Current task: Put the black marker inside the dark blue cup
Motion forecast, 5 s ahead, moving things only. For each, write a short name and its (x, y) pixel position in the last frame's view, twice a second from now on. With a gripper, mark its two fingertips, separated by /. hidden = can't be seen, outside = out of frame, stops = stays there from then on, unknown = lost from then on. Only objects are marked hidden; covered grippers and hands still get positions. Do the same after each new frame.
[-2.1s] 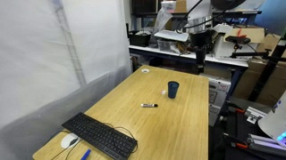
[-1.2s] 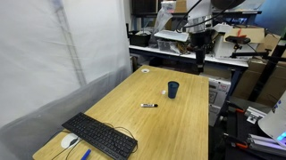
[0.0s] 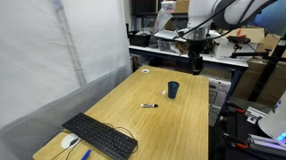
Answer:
gripper: (190, 65)/(194, 74) (179, 64)/(184, 72) (175, 68)/(179, 77) (165, 85)/(169, 94) (155, 81)/(158, 89) (154, 82)/(158, 91) (149, 90)/(151, 98) (143, 95)/(145, 102) (143, 99)/(144, 107) (145, 98)/(145, 106) (145, 100)/(145, 107)

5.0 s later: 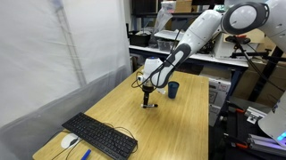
black and white marker: (149, 105) (149, 105) (149, 105) (149, 103) (146, 91) (151, 81) (157, 80) (165, 79) (168, 77) (170, 80) (169, 83)
gripper: (145, 100)/(145, 107) (144, 102)/(144, 109) (143, 104)/(143, 107) (141, 104)/(141, 106) (138, 89)/(138, 90) (143, 79)/(143, 81) (150, 76)/(150, 77) (159, 74)/(159, 75) (164, 69)/(164, 70) (163, 77)/(163, 78) (163, 78)/(163, 79)

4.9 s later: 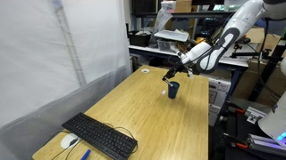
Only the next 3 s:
black and white marker: (169, 84) (169, 83) (170, 84) (172, 89) stops
gripper: (163, 78)/(163, 79) (163, 76)/(163, 77) (164, 78)/(164, 79) (164, 77)/(164, 81) (165, 82)/(164, 86) (166, 80)/(164, 84) (170, 73)/(168, 78)

